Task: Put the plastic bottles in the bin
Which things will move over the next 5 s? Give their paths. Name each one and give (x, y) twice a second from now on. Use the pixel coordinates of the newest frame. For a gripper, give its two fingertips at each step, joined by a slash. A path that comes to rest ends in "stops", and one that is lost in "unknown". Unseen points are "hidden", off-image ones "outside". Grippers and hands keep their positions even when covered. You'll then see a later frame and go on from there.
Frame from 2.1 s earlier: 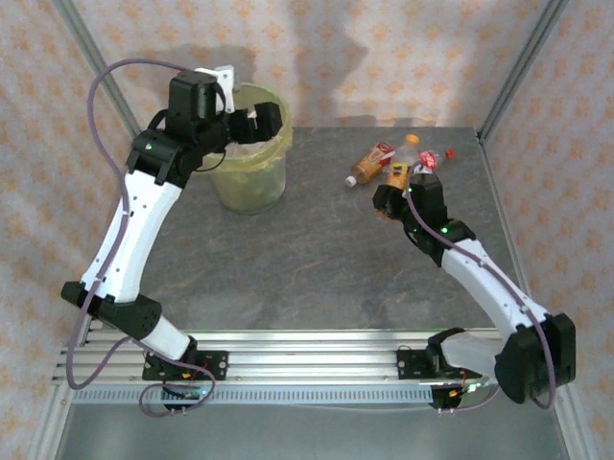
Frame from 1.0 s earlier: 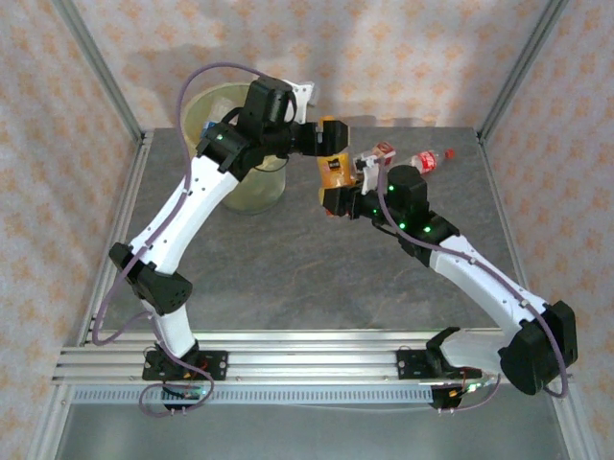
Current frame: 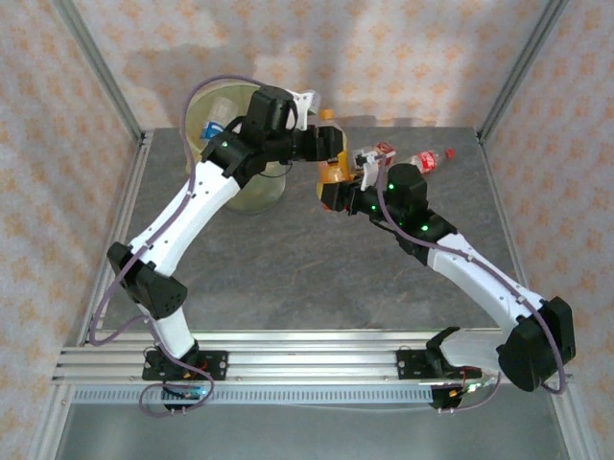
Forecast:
orange juice bottle with orange cap: (332, 163) (290, 121) (257, 101) hidden hidden hidden hidden (226, 81) (232, 93) (237, 105) (236, 104)
robot's left gripper: (327, 142)/(343, 141) (291, 107)/(309, 108) (231, 56)/(253, 60) (238, 78)/(256, 86) (229, 80)/(248, 90) (235, 80)/(253, 87) (230, 57)/(251, 60) (201, 56)/(222, 51) (207, 82)/(226, 72) (217, 103)/(244, 88) (181, 75)/(210, 55)
robot's right gripper: (319, 185)/(330, 180) (324, 185)/(349, 175) (341, 187)/(370, 182) (340, 194)/(369, 190) (340, 195)/(369, 191) (338, 195)/(367, 192) stops

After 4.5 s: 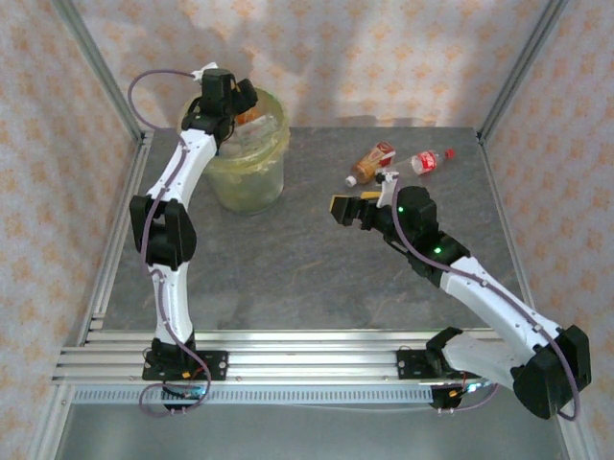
robot's left gripper: (217, 103)/(244, 88) (182, 76)/(211, 56) (199, 66)/(224, 56) (208, 75)/(213, 73) (199, 89)/(204, 85) (208, 93)/(215, 87) (208, 98)/(223, 87) (192, 81)/(222, 59) (169, 104)/(201, 79) (168, 135)/(199, 110) (173, 138)/(203, 115)
robot's right gripper: (334, 198)/(362, 195) (335, 197)/(363, 195) (343, 192)/(374, 194) (344, 192)/(376, 196) (344, 192)/(375, 196) (342, 193)/(373, 197) (355, 181)/(389, 190) (372, 163)/(403, 180) (351, 162)/(380, 177) (349, 169)/(375, 183) (350, 163)/(374, 177)

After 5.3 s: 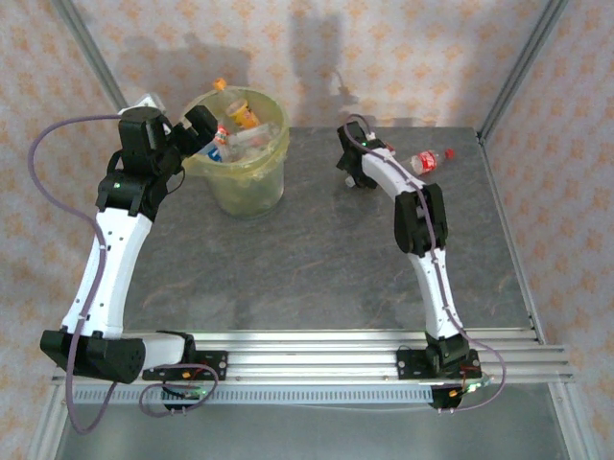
amber tea bottle with white cap: (371, 164) (364, 167) (354, 164) (330, 142) (314, 138) (305, 136) (245, 106) (213, 88) (223, 120) (222, 129) (223, 131)
robot's left gripper: (174, 138)/(204, 115) (174, 138)/(204, 115) (191, 138)/(222, 117) (246, 133)/(279, 120) (286, 135)/(318, 128) (294, 135)/(314, 131) (250, 107)/(272, 102) (192, 86)/(214, 76) (198, 112)/(224, 102) (184, 109)/(217, 94) (200, 98)/(222, 89)
robot's right gripper: (350, 166)/(371, 178) (351, 174)/(367, 182) (336, 173)/(353, 179) (317, 163)/(333, 163) (302, 162)/(316, 158) (295, 165)/(309, 160) (305, 161)/(334, 152) (380, 135)/(416, 147) (418, 137)/(448, 157) (423, 145)/(450, 166) (428, 152)/(454, 174)

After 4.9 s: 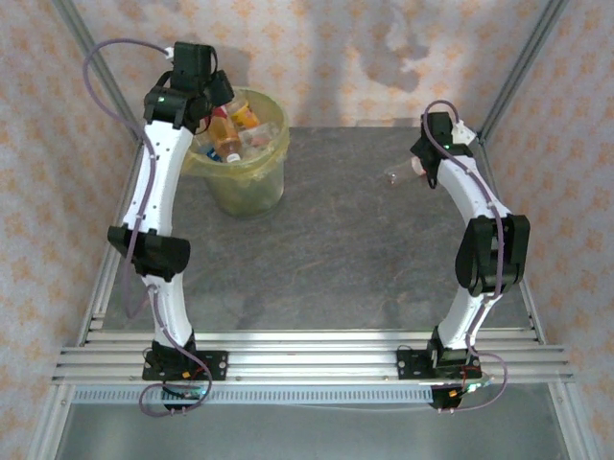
clear Coca-Cola bottle with red cap: (418, 166) (418, 166) (418, 166) (418, 167) (417, 168) (416, 170) (377, 135) (318, 114) (268, 99) (259, 101) (255, 100)
robot's left gripper: (195, 95)/(218, 85) (206, 102)/(222, 95) (206, 110)/(221, 104) (202, 107)/(221, 99) (190, 100)/(211, 90) (180, 115)/(208, 102) (155, 138)/(194, 118) (149, 140)/(187, 119) stops
robot's right gripper: (429, 148)/(455, 170) (420, 153)/(445, 174) (410, 158)/(433, 178) (401, 165)/(423, 184) (400, 171)/(419, 187) (403, 178)/(413, 185) (366, 147)/(379, 154) (296, 113)/(310, 118) (256, 124)/(271, 128) (250, 125)/(264, 129) (242, 120)/(258, 124)

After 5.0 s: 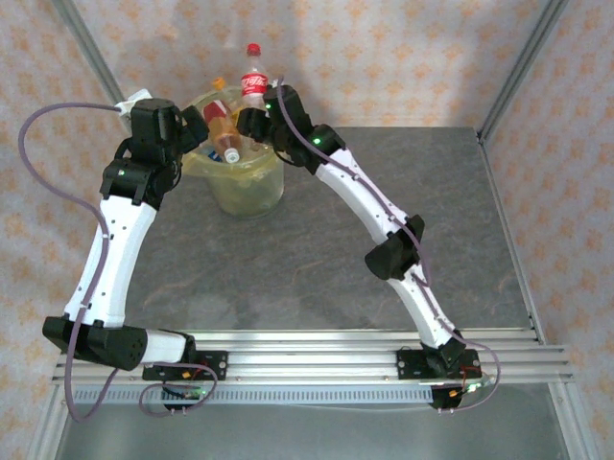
clear Coca-Cola bottle with red cap: (255, 100) (246, 112) (246, 115) stops
robot's left gripper: (151, 140)/(188, 117) (154, 139)/(191, 117) (158, 139)/(195, 117) (177, 134)/(200, 120) (200, 138)/(216, 127) (199, 138)/(215, 127) (195, 128)/(214, 116) (183, 117)/(207, 101) (158, 120)/(191, 99) (151, 124)/(188, 101) (221, 99)/(252, 95)
robot's right gripper: (241, 120)/(258, 124) (236, 122)/(258, 127) (231, 127)/(261, 131) (242, 117)/(265, 118) (239, 130)/(251, 130) (241, 135)/(250, 134) (238, 139)/(252, 138) (254, 126)/(279, 123) (303, 153)/(337, 148) (375, 165)/(418, 171) (392, 178)/(433, 189)

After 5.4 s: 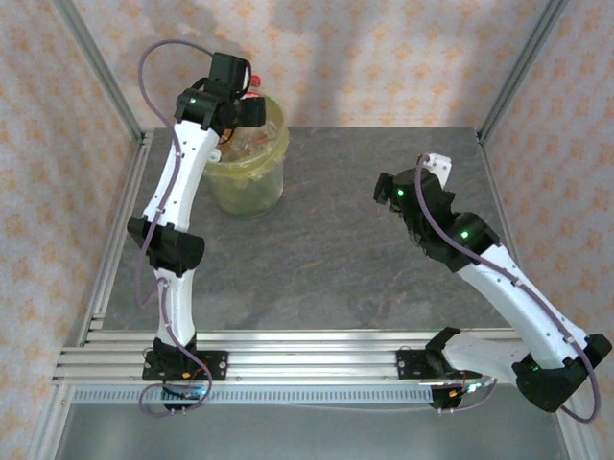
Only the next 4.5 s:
robot's left gripper: (229, 111)/(255, 111) (230, 111)/(258, 114) (236, 113)/(259, 117) (236, 113)/(255, 117) (213, 98)/(254, 104) (148, 117)/(198, 111) (130, 216)/(172, 199) (138, 244)/(174, 225) (146, 244)/(181, 229) (156, 237)/(191, 225)
robot's right gripper: (391, 179)/(431, 190) (390, 178)/(430, 190) (386, 177)/(426, 189) (384, 176)/(424, 188) (389, 177)/(429, 188) (414, 190)/(456, 202) (435, 206)/(475, 221) (433, 210)/(469, 224) (428, 216)/(462, 229) (412, 209)/(446, 217)

